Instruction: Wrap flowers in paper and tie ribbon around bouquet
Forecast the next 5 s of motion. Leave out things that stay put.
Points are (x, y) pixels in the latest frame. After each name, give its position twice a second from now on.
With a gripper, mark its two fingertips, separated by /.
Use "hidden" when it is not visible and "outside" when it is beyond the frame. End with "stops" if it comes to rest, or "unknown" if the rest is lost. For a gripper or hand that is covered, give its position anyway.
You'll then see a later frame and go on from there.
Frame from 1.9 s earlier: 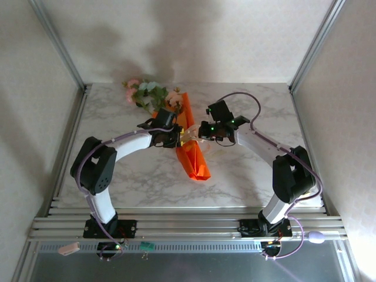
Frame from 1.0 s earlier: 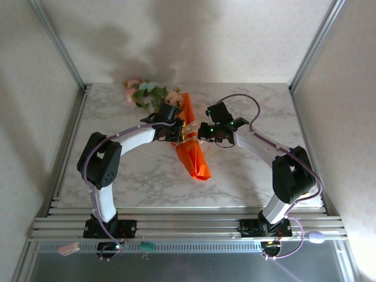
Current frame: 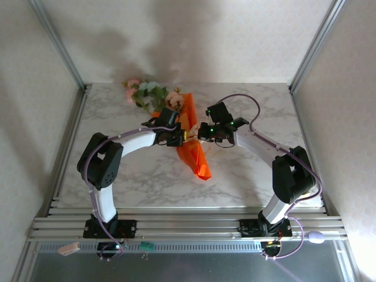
robot's left gripper: (185, 137)/(185, 137) (182, 127)/(182, 127) (180, 131)/(180, 128) (184, 136)/(184, 129) (184, 132)/(185, 115) (186, 139)/(186, 120) (185, 134)/(184, 122) (183, 134)/(183, 120) (184, 137)/(185, 122) (185, 136)/(185, 130) (182, 129)/(182, 129)
robot's right gripper: (199, 136)/(200, 136) (200, 135)/(201, 135) (206, 129)/(207, 129) (205, 131)/(205, 131) stops

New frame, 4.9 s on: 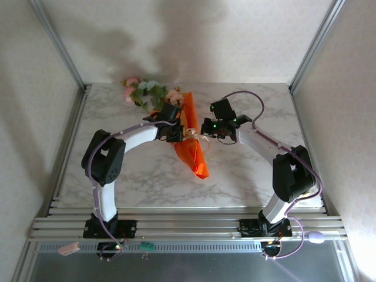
cream ribbon: (194, 137) (192, 137) (190, 137) (189, 139) (187, 139) (186, 136) (189, 134) (190, 136) (190, 136) (189, 137) (189, 139)
robot's left gripper: (183, 133)/(183, 133) (176, 132)/(176, 132) (161, 143)/(161, 143) (147, 149)/(147, 149) (137, 149)/(137, 149) (143, 132)/(143, 132) (184, 117)/(184, 117) (185, 121)/(185, 121) (184, 130)/(184, 130) (186, 123)/(186, 123) (186, 130)/(186, 130)
robot's right gripper: (203, 131)/(203, 131) (206, 126)/(206, 127) (215, 123)/(215, 123) (221, 124)/(222, 124) (224, 126)/(224, 126) (215, 124)/(215, 124) (194, 119)/(194, 119) (193, 124)/(193, 124) (191, 125)/(191, 125) (188, 129)/(188, 130) (186, 126)/(186, 126)

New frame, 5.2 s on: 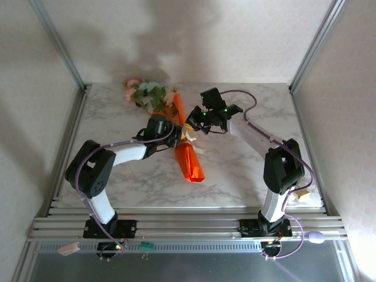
robot's left gripper: (186, 132)/(186, 132) (185, 132)/(185, 132) (182, 138)/(183, 132) (178, 138)/(181, 127) (177, 136)/(179, 127) (177, 135)/(180, 128) (179, 134)/(179, 134) (177, 129)/(177, 129) (179, 129)/(179, 129) (178, 134)/(178, 134) (174, 140)/(174, 140)
robot's right gripper: (187, 125)/(187, 125) (186, 128)/(186, 129) (188, 130)/(188, 130) (188, 131)/(189, 131) (188, 132)/(188, 132) (189, 135)/(189, 135) (189, 138)/(189, 138) (187, 139)/(187, 139) (182, 141)/(182, 142) (187, 138)/(188, 138) (184, 138)/(184, 138)

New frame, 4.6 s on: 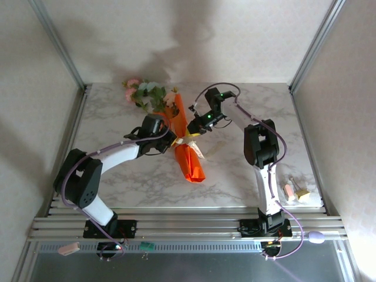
cream ribbon: (191, 144) (189, 141) (187, 139) (187, 138) (189, 137) (188, 137) (187, 136) (186, 137) stops
robot's right gripper: (187, 136)/(187, 136) (183, 134)/(183, 134) (176, 129)/(176, 129) (177, 128)/(177, 128) (183, 123)/(183, 123) (179, 125)/(179, 125) (179, 126)/(181, 127) (182, 120)/(188, 121) (188, 131)/(194, 129) (183, 143)/(190, 130) (179, 143)/(189, 129)

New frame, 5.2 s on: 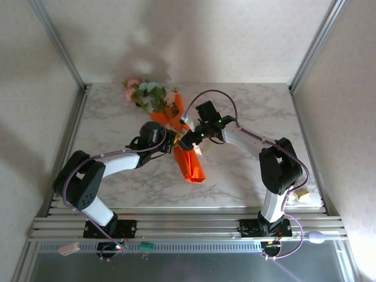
robot's left gripper: (177, 135)/(177, 135) (177, 137)/(177, 137) (178, 133)/(178, 133) (178, 132)/(178, 132) (172, 134)/(175, 127) (179, 146)/(179, 145) (181, 142)/(180, 137) (181, 140)/(180, 136) (181, 138)/(180, 134) (179, 136)/(179, 136) (181, 142)/(181, 140)
robot's right gripper: (180, 144)/(190, 132) (179, 141)/(187, 131) (181, 139)/(185, 132) (182, 136)/(182, 136) (184, 135)/(184, 135) stops

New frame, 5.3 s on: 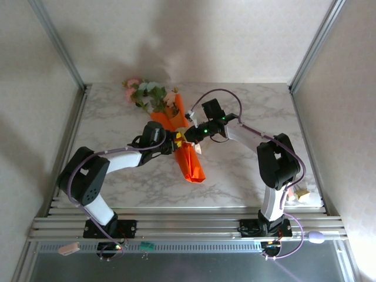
robot's left gripper: (180, 140)/(180, 137) (181, 136)/(180, 133) (181, 140)/(180, 135) (182, 139)/(182, 134) (183, 137)/(183, 137) (179, 138)/(179, 138) (179, 137)/(179, 137) (175, 145)/(175, 145) (175, 147)/(175, 147) (177, 142)/(177, 142) (178, 140)/(178, 140)
robot's right gripper: (184, 138)/(184, 138) (184, 138)/(184, 138) (184, 138)/(184, 138) (184, 138)/(184, 138) (184, 139)/(184, 138) (184, 139)/(184, 139) (184, 139)/(184, 139) (181, 144)/(181, 144) (180, 145)/(180, 144) (182, 140)/(185, 137) (183, 132)/(190, 128)

